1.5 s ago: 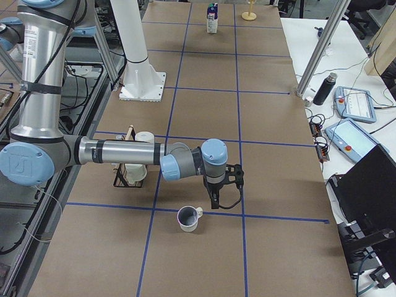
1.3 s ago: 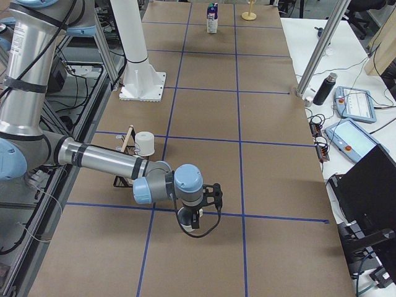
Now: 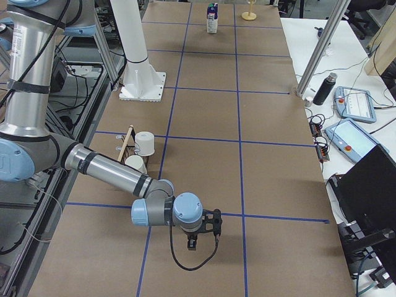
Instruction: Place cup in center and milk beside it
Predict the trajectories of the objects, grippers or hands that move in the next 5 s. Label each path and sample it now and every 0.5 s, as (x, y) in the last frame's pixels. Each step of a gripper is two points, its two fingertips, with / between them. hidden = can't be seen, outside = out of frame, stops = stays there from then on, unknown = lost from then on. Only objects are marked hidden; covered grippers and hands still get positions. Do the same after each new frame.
white mug with dark interior: hidden hidden hidden hidden (227, 133) (230, 109) (232, 86) (233, 86) (233, 89) (231, 90) hidden
robot's left gripper: outside outside outside outside outside outside outside outside/(219, 2) (216, 3)/(215, 8) (213, 6)/(213, 11) (215, 9)/(215, 12)
robot's right gripper: (195, 221)/(194, 241) (195, 220)/(194, 237) (195, 223)/(195, 224) (212, 182)/(212, 183) (232, 125)/(232, 125) (230, 89)/(230, 89) (232, 83)/(232, 84) (234, 79)/(232, 87) (236, 82)/(234, 94) (237, 83)/(235, 95) (239, 88)/(236, 100)

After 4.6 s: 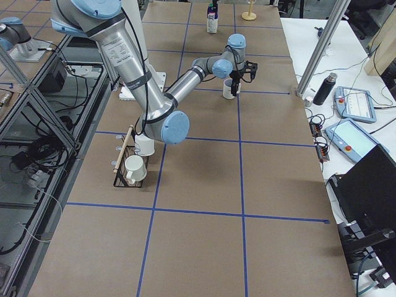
blue and white milk carton: (212, 19) (219, 22) (226, 26) (232, 33) (230, 54) (229, 72) stops
robot's left gripper: (213, 6)/(213, 11) (216, 9)/(217, 12) (229, 9)/(230, 12) (230, 32)/(232, 35) (232, 52)/(233, 56) (227, 59)/(228, 64) (227, 52)/(229, 60) (229, 28)/(229, 36) (235, 5)/(232, 13) outside/(232, 5) outside/(230, 6)
robot's right gripper: (238, 84)/(235, 96) (240, 90)/(236, 103) (236, 106)/(233, 119) (231, 124)/(230, 139) (227, 136)/(227, 151) (227, 138)/(227, 153) (228, 137)/(228, 153) (228, 138)/(229, 154) (228, 146)/(229, 163) (224, 152)/(225, 170) (223, 154)/(223, 173)

